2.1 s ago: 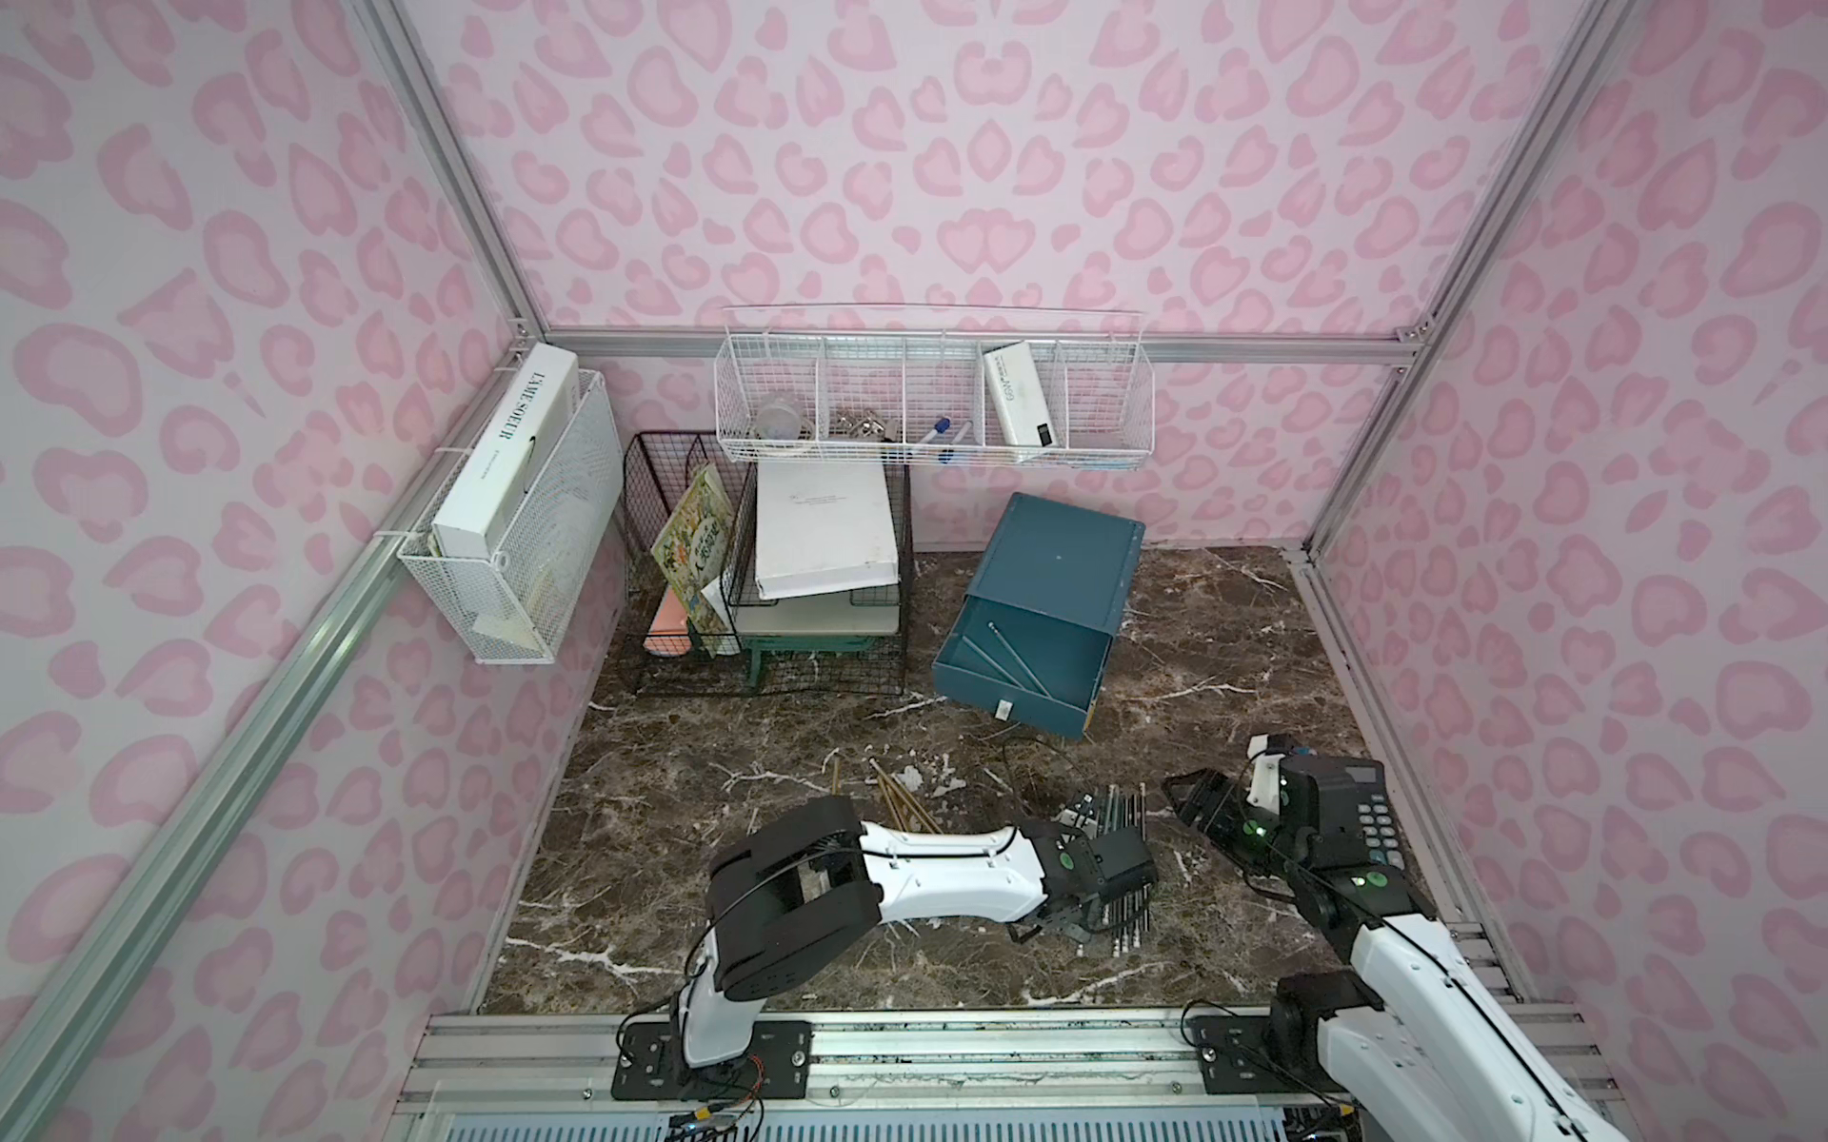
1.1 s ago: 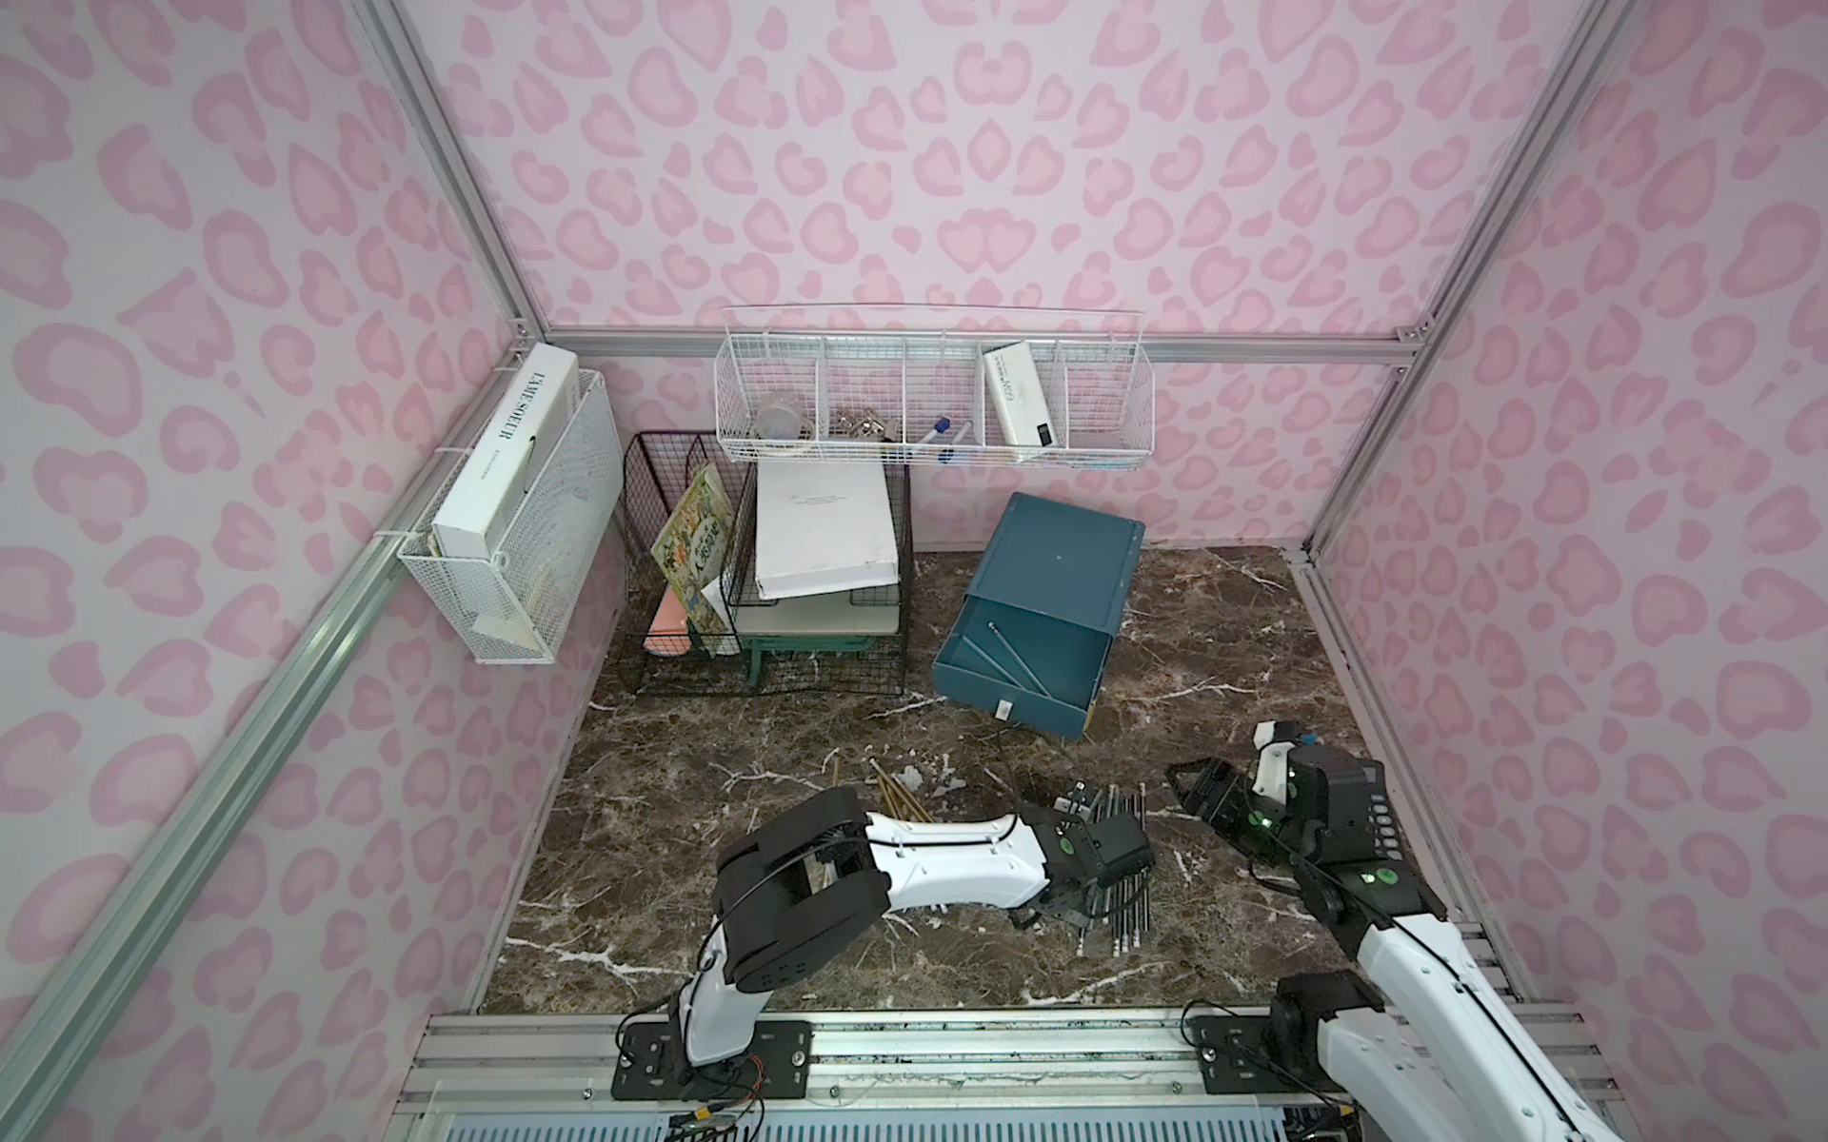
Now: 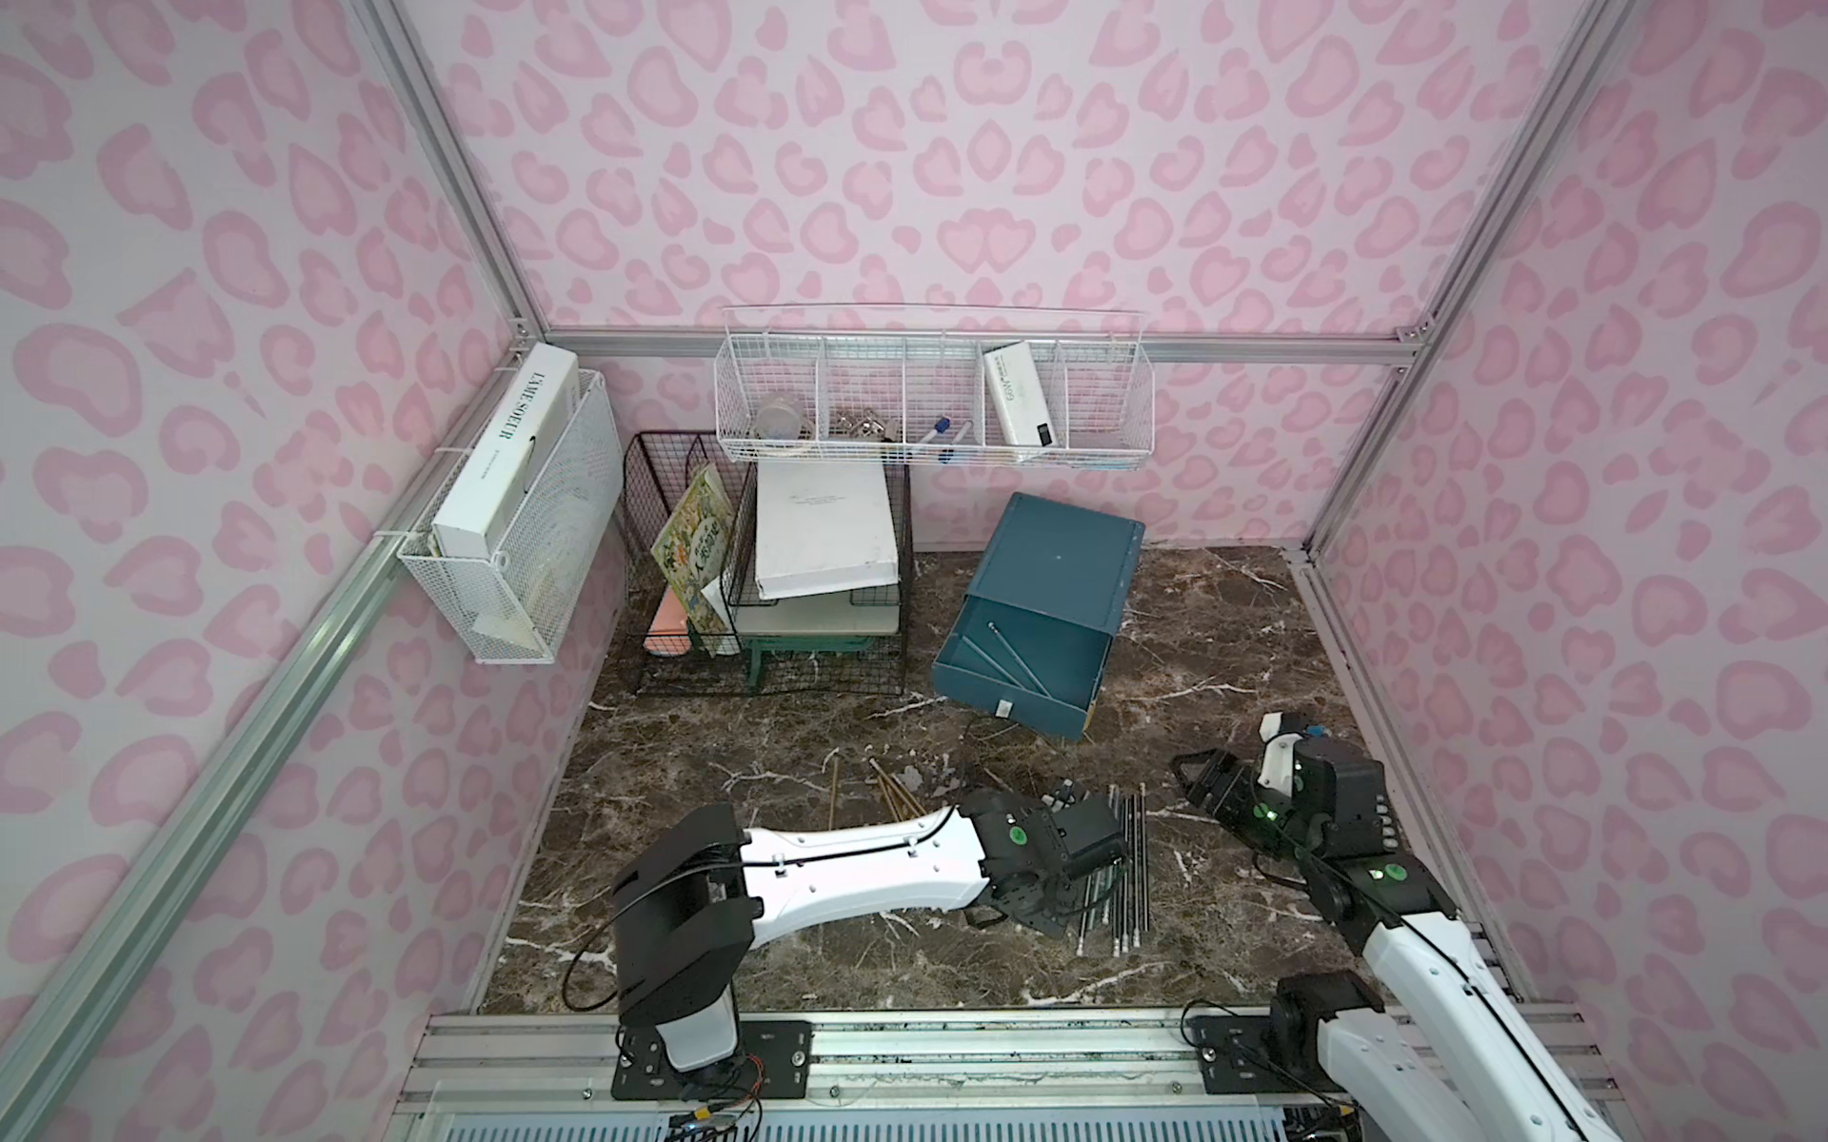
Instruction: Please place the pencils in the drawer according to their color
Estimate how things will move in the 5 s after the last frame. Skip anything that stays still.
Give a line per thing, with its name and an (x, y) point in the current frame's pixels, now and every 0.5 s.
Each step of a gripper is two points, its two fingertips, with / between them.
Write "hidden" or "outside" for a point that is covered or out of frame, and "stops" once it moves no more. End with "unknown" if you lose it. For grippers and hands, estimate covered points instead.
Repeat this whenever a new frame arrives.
green pencil: (1097, 854) (1085, 842) (1060, 747) (1040, 679) (1056, 671) (1054, 665) (1045, 659) (1041, 657) stops
left gripper: (1091, 854)/(1102, 856) (1080, 842)/(1091, 845) (1054, 754)/(1065, 758) (1036, 695)/(1047, 693) (1055, 684)/(1064, 677) (1053, 673)/(1061, 666) (1042, 665)/(1051, 659) (1038, 661)/(1047, 655) (1033, 659)/(1058, 642) (1055, 655)/(1081, 640) (1067, 795)/(1095, 797)
right gripper: (1171, 759)/(1188, 791) (1174, 737)/(1191, 768) (1179, 721)/(1196, 752) (1183, 704)/(1200, 734) (1185, 678)/(1200, 707) (1185, 670)/(1200, 698) (1188, 672)/(1203, 701) (1194, 675)/(1209, 704) (1197, 680)/(1211, 709) (1197, 694)/(1211, 722) (1194, 742)/(1211, 773)

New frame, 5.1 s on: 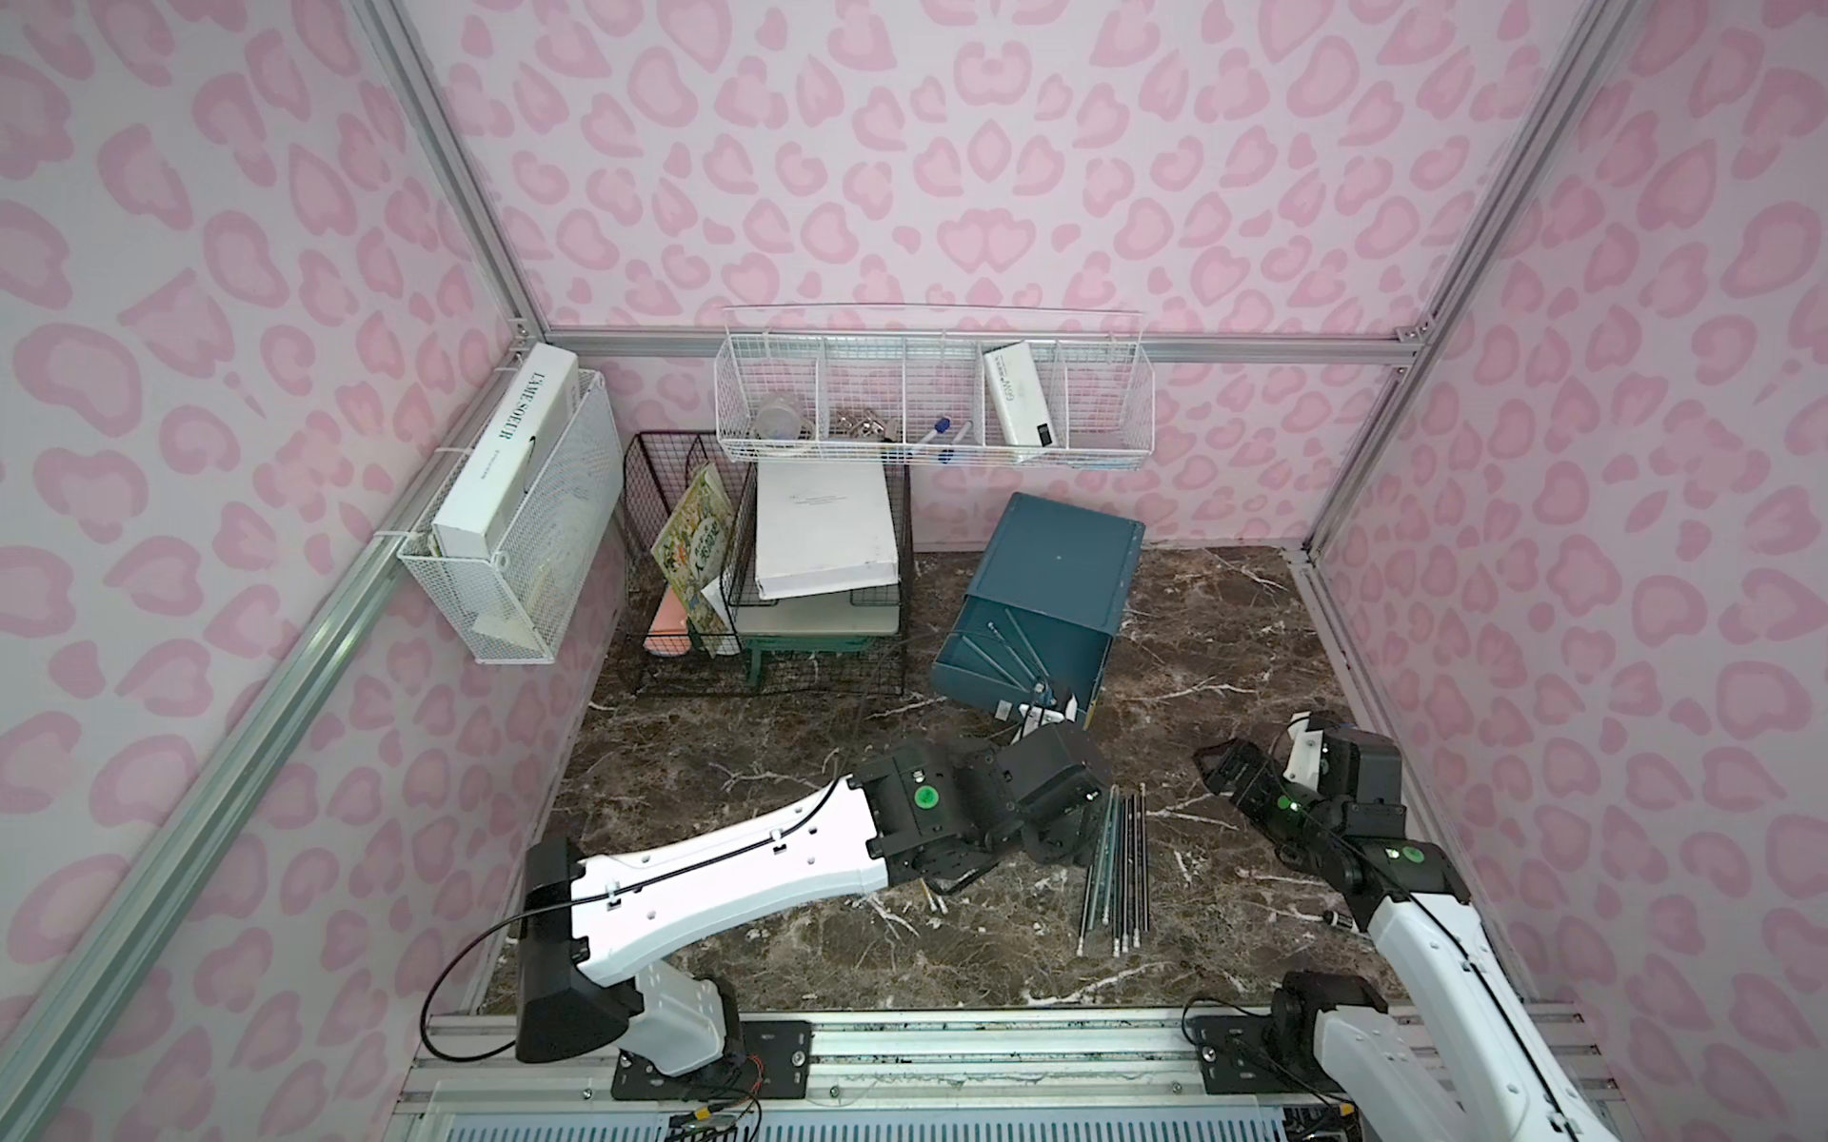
left gripper: (1068, 831)/(1097, 837) (1125, 874)/(1151, 882) (1116, 868)/(1142, 876) (1106, 862)/(1132, 871) (1097, 856)/(1123, 865) (1096, 856)/(1120, 865) (1093, 854)/(1113, 863) (1092, 850)/(1107, 858) stops
right gripper: (1194, 754)/(1211, 785) (1194, 782)/(1211, 814) (1196, 789)/(1213, 819) stops

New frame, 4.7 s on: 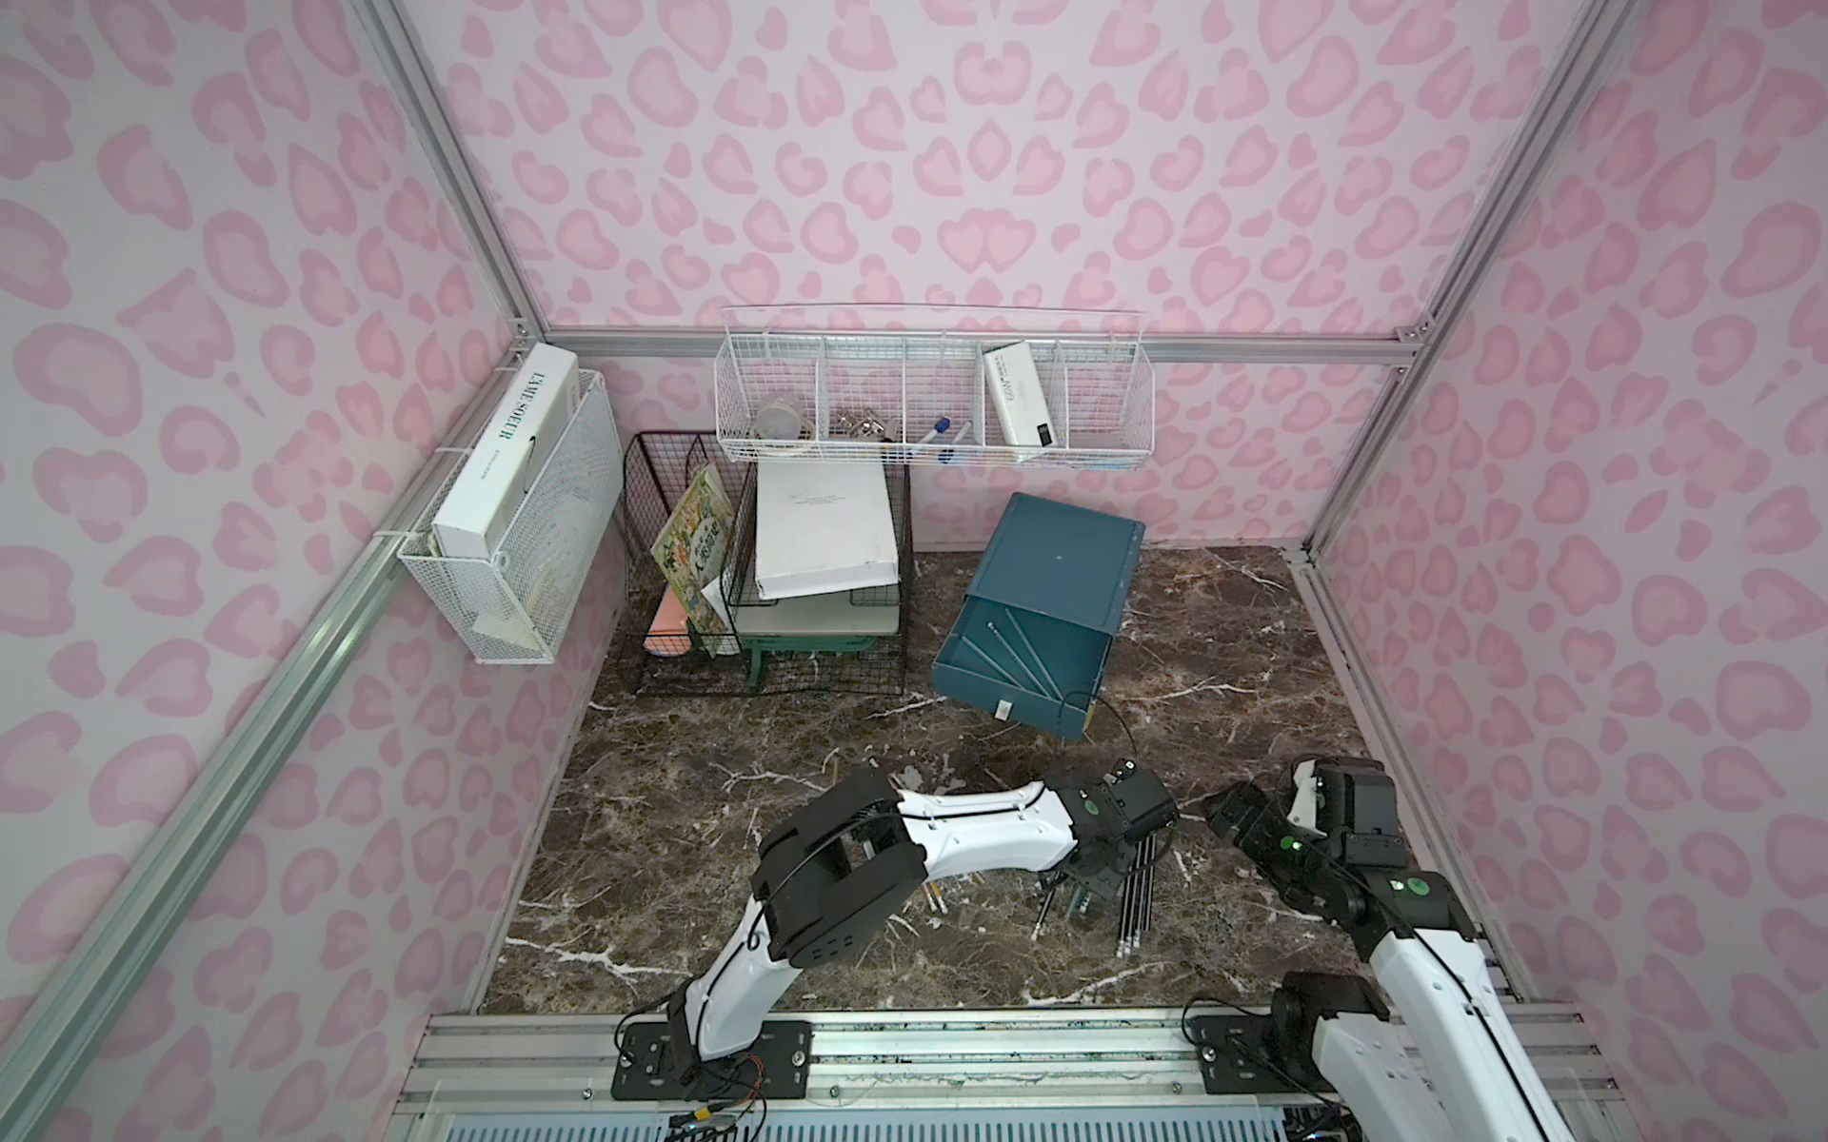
green pencil: (1100, 851) (1097, 848) (1107, 827) (1118, 806) (1097, 727) (1073, 655) (1073, 675) (1055, 679) (1037, 670) (1032, 668) hidden
left gripper: (1094, 848)/(1105, 854) (1094, 842)/(1105, 848) (1102, 824)/(1113, 830) (1110, 806)/(1121, 812) (1091, 738)/(1103, 739) (1070, 675)/(1081, 671) (1068, 679)/(1077, 671) (1047, 679)/(1056, 671) (1029, 670)/(1037, 662) (1021, 666)/(1032, 655) (1030, 681)/(1047, 671)
right gripper: (1200, 802)/(1217, 831) (1200, 799)/(1217, 828) (1200, 792)/(1215, 820) (1200, 784)/(1214, 812) (1198, 764)/(1214, 792) (1196, 745)/(1213, 773) stops

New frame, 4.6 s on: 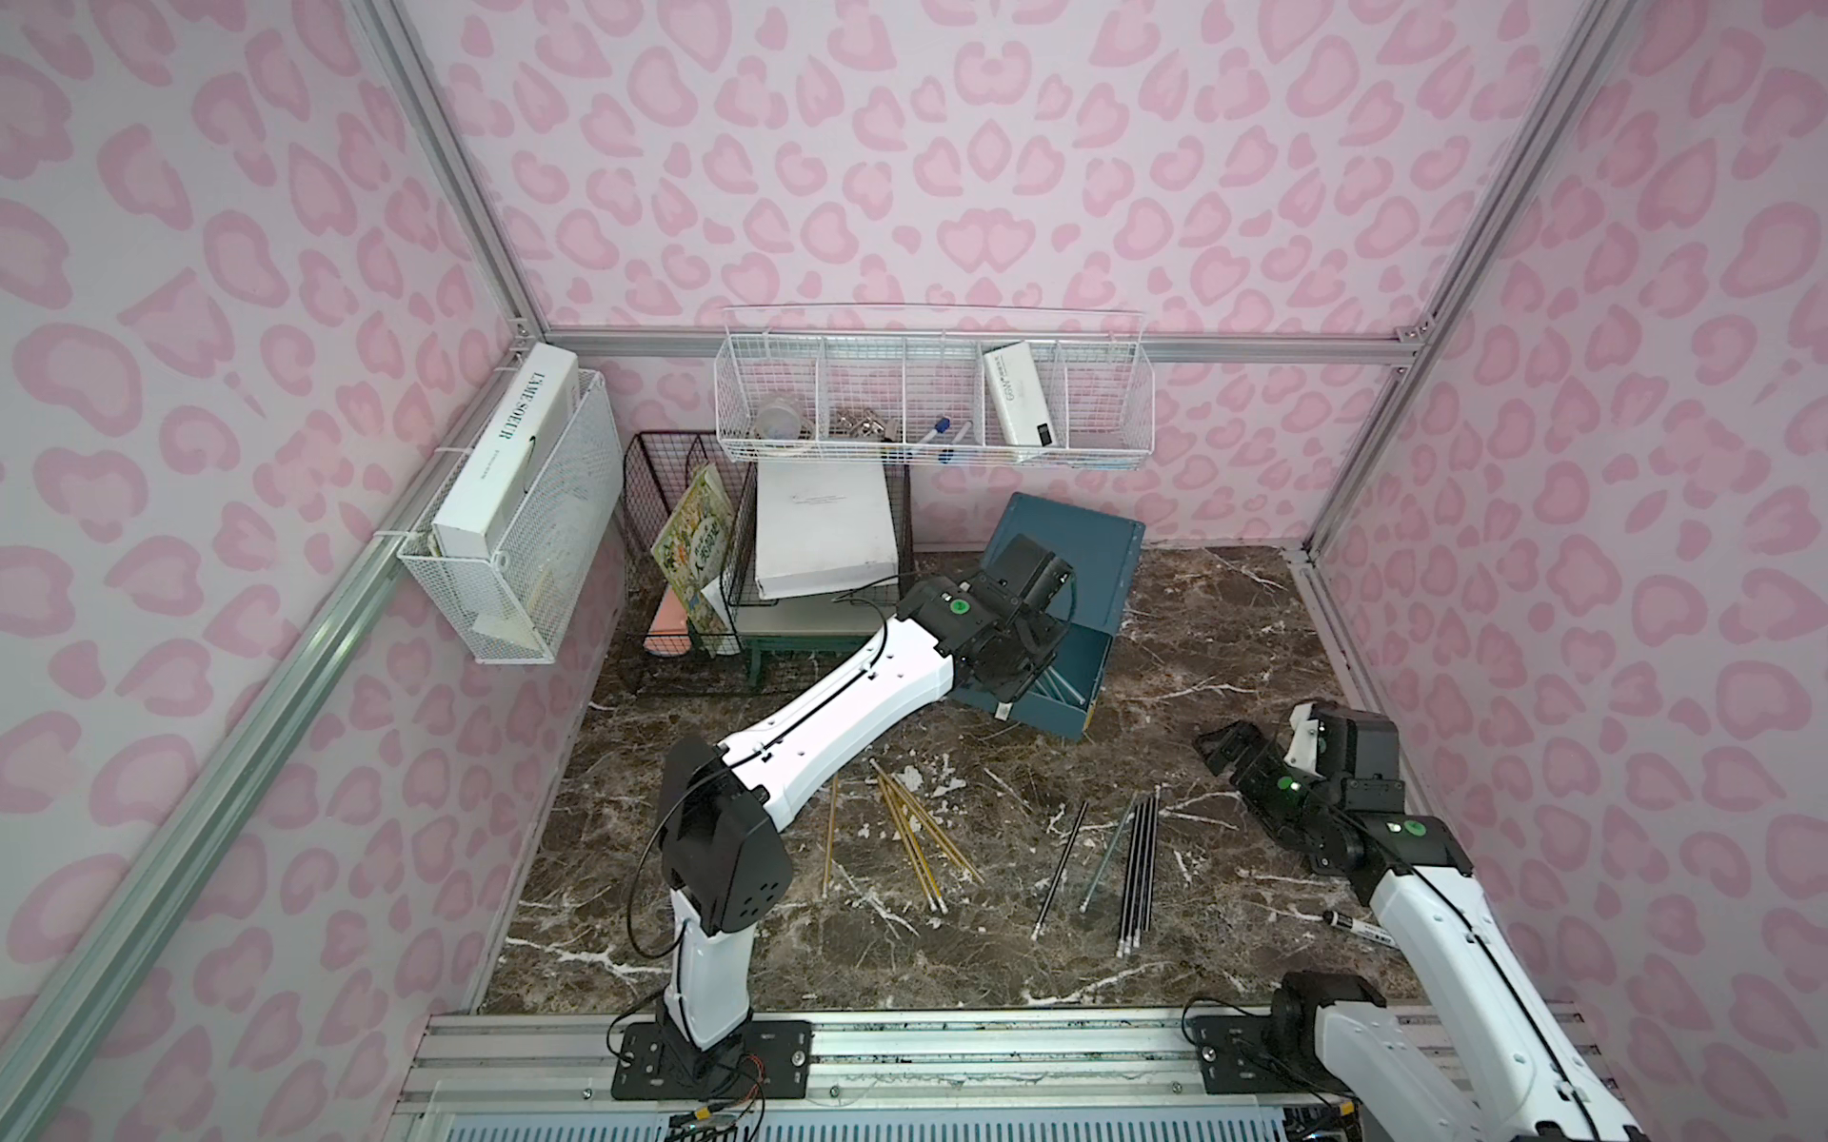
green pencil: (1105, 856) (1105, 856) (1105, 856) (1105, 856) (1105, 856) (1105, 856) (1105, 856) (1105, 856) (1105, 848) (1109, 822) (1111, 787)
dark pencil: (1148, 862) (1148, 862) (1148, 862) (1148, 862) (1148, 862) (1148, 862) (1148, 862) (1148, 862) (1188, 874) (1230, 896) (1258, 908)
left gripper: (1020, 665)/(1031, 654) (1033, 685)/(1051, 675) (1046, 706)/(1072, 697) (1066, 766)/(1093, 766) (1087, 838)/(1113, 850) (1097, 848)/(1123, 859) (1102, 854)/(1128, 865) (1097, 851)/(1120, 862) (1102, 842)/(1114, 848) (1106, 817)/(1115, 825) (1105, 787)/(1116, 795)
right gripper: (1194, 739)/(1211, 768) (1196, 747)/(1212, 776) (1199, 754)/(1213, 785) (1201, 766)/(1214, 797) (1201, 781)/(1213, 809) (1195, 787)/(1208, 814) (1188, 788)/(1202, 817) (1185, 785)/(1202, 811) (1185, 779)/(1202, 805) (1185, 773)/(1202, 799) (1185, 764)/(1202, 793)

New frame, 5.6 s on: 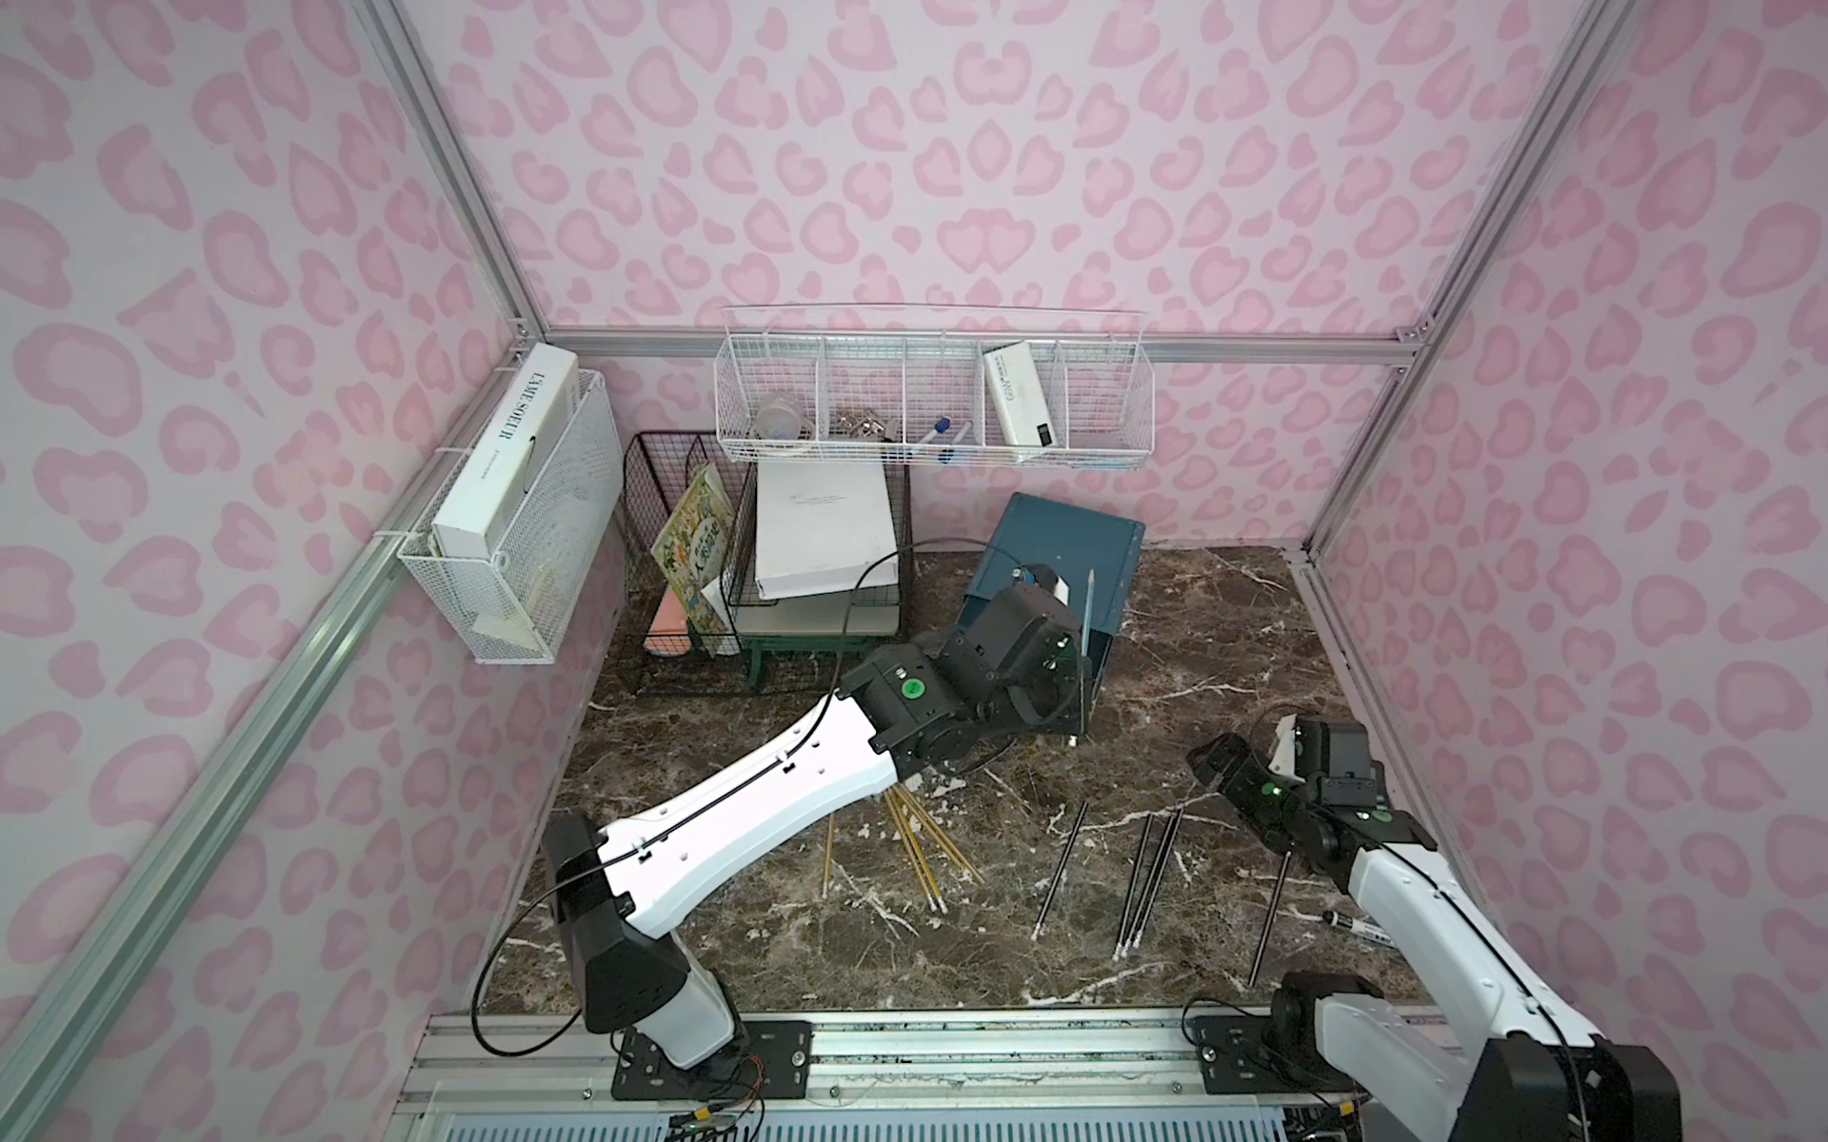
green pencil: (1085, 654) (1058, 651) (1057, 653) (1045, 657) (1030, 645) (1025, 652) (1023, 660) (1023, 660) (1023, 660) hidden hidden
teal drawer with pull tab: (1020, 665) (1020, 665) (1020, 665) (1020, 665) (1020, 665) (1020, 665) (1020, 665) (1020, 665) (1025, 652) (1037, 620) (1048, 588)
left gripper: (1077, 677)/(1088, 677) (1061, 672)/(1071, 666) (1059, 662)/(1067, 654) (1039, 660)/(1048, 651) (1023, 648)/(1034, 639) (1037, 634)/(1055, 618) (1054, 626)/(1078, 608) (1028, 689)/(1053, 680) (992, 758)/(1014, 758) (1017, 697)/(1035, 699) (1034, 654)/(1051, 657)

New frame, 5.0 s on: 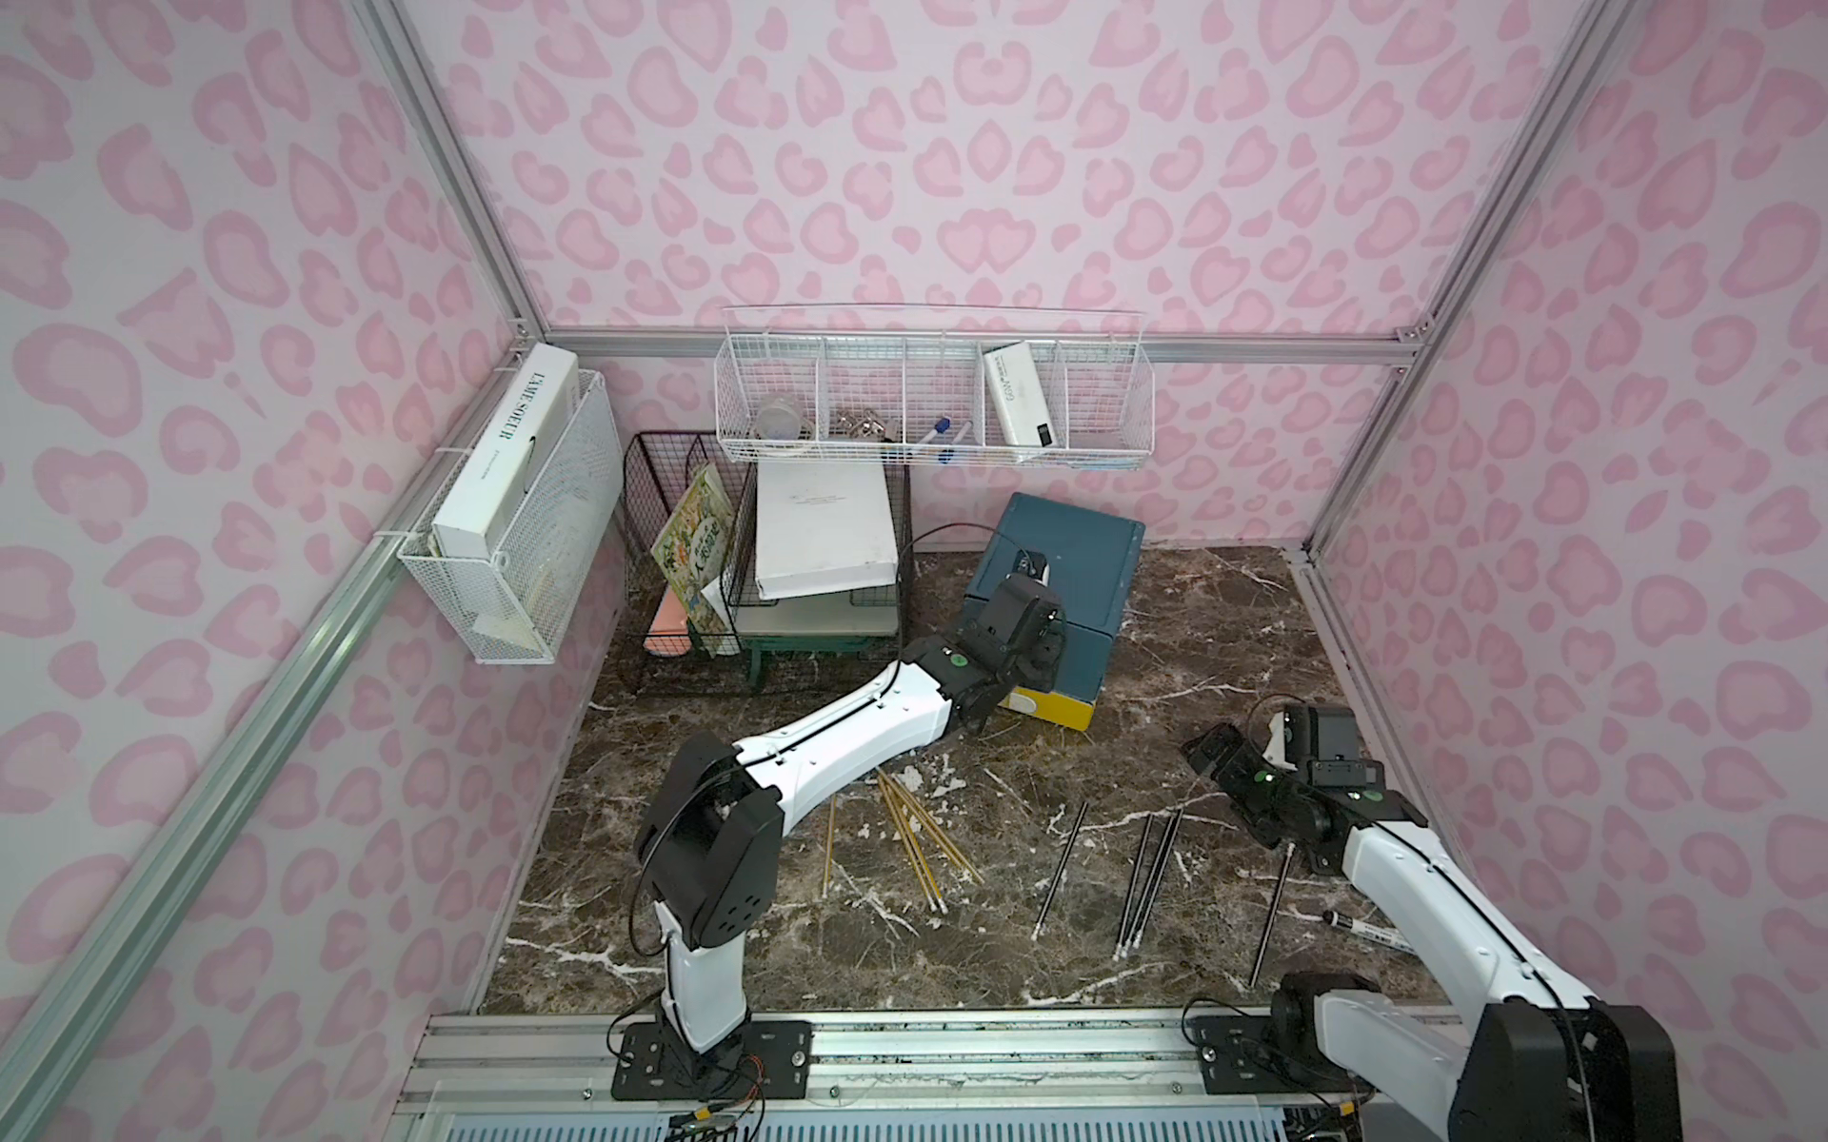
teal drawer with pull tab: (1045, 634) (1045, 631) (1045, 628) (1045, 628) (1045, 626) (1045, 625) (1044, 627) (1040, 633) (1033, 652) (1024, 673) (1017, 691)
left gripper: (1034, 654)/(1051, 657) (1020, 686)/(1040, 689) (1008, 712)/(1030, 715) (1004, 696)/(1024, 704) (1013, 676)/(1031, 684) (1017, 668)/(1032, 675) (1015, 670)/(1027, 676) (1012, 676)/(1023, 681) (1002, 699)/(1013, 705) (993, 721)/(1004, 727) (985, 739)/(997, 745)

